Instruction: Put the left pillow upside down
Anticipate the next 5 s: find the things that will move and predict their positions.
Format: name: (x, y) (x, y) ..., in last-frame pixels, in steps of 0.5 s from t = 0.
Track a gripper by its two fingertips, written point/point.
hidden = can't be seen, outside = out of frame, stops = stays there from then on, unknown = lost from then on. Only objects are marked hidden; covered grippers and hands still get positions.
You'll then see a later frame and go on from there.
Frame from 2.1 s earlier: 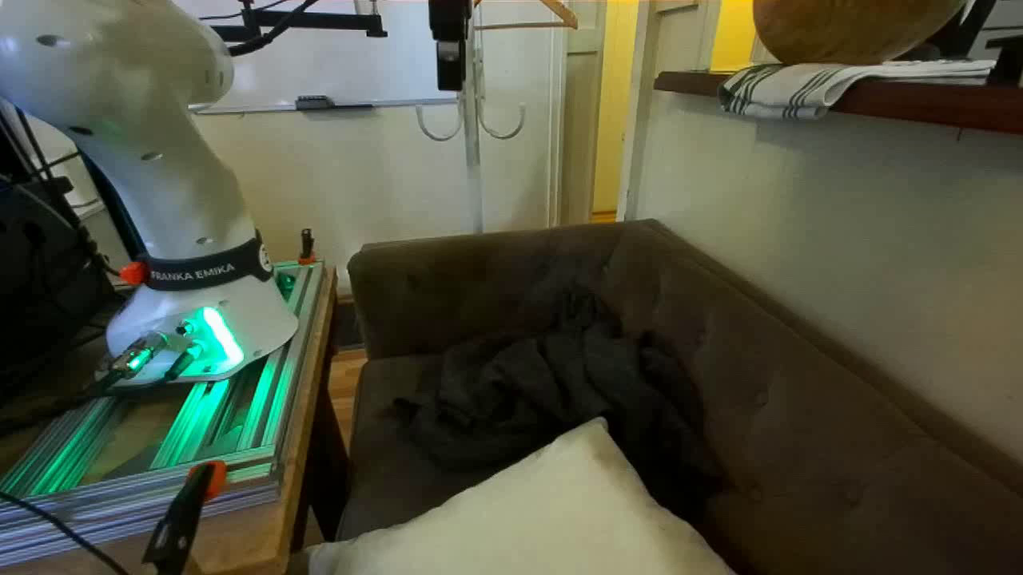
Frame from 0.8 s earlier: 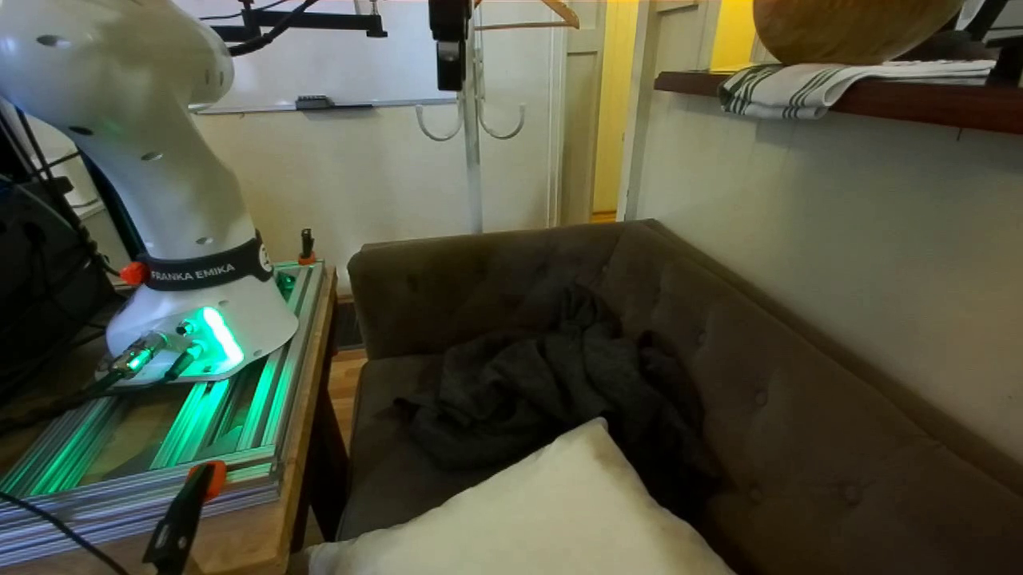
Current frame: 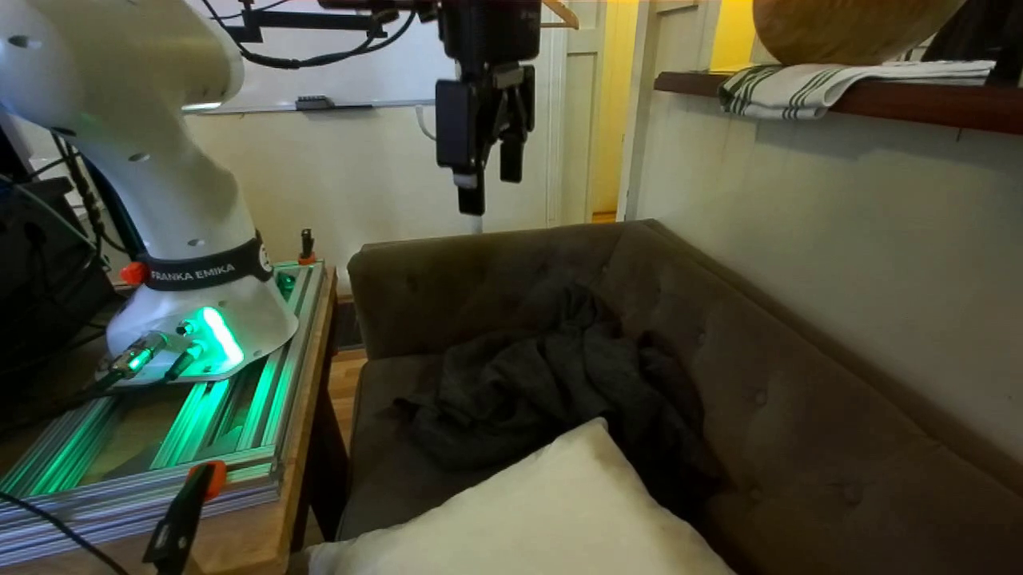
gripper: (474, 212)/(511, 184) (482, 325)/(538, 291) (487, 344)/(543, 309) (531, 342)/(580, 315) (568, 370)/(611, 352) (573, 378)/(616, 361) (589, 410)/(629, 398) (595, 431)/(631, 423) (587, 440)/(623, 436) (566, 436)/(597, 439) (563, 446)/(578, 448)

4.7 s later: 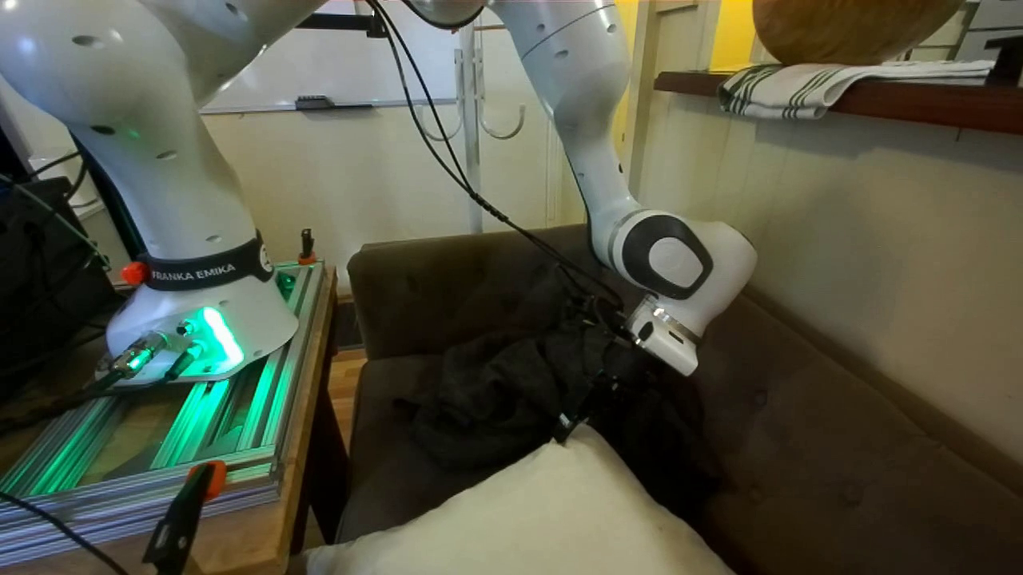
white pillow with robin print: (545, 554) (547, 554) (558, 551) (604, 535) (702, 498) (832, 428) (884, 383) (905, 389) (904, 392) (893, 389) (868, 401)
gripper: (558, 439)/(581, 443) (576, 451)/(583, 452) (605, 447)/(607, 447) (665, 410)/(668, 409) (738, 333)/(742, 332) (867, 193)/(872, 190) (966, 95)/(970, 91) (985, 124)/(986, 122) (979, 137)/(980, 135) (967, 99)/(967, 97) (890, 162)/(889, 161)

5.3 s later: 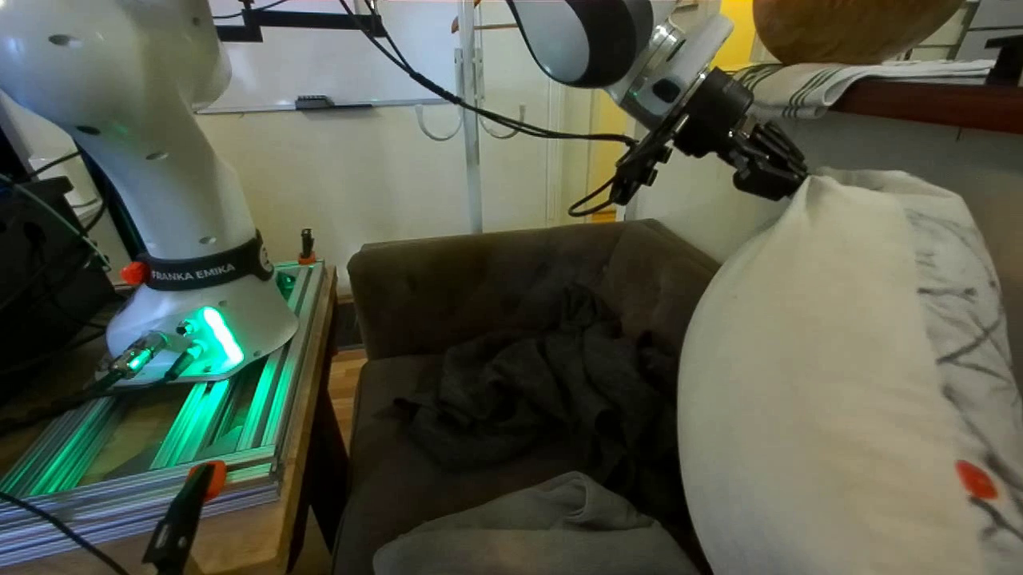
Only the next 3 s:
white pillow with robin print: (850, 409) (748, 417) (691, 446) (651, 457) (611, 468) stops
gripper: (822, 207)/(822, 205) (722, 239)/(723, 236) (636, 271)/(643, 253) (619, 232)/(630, 188) (636, 209)/(637, 166) (665, 218)/(640, 182) (690, 201)/(644, 176)

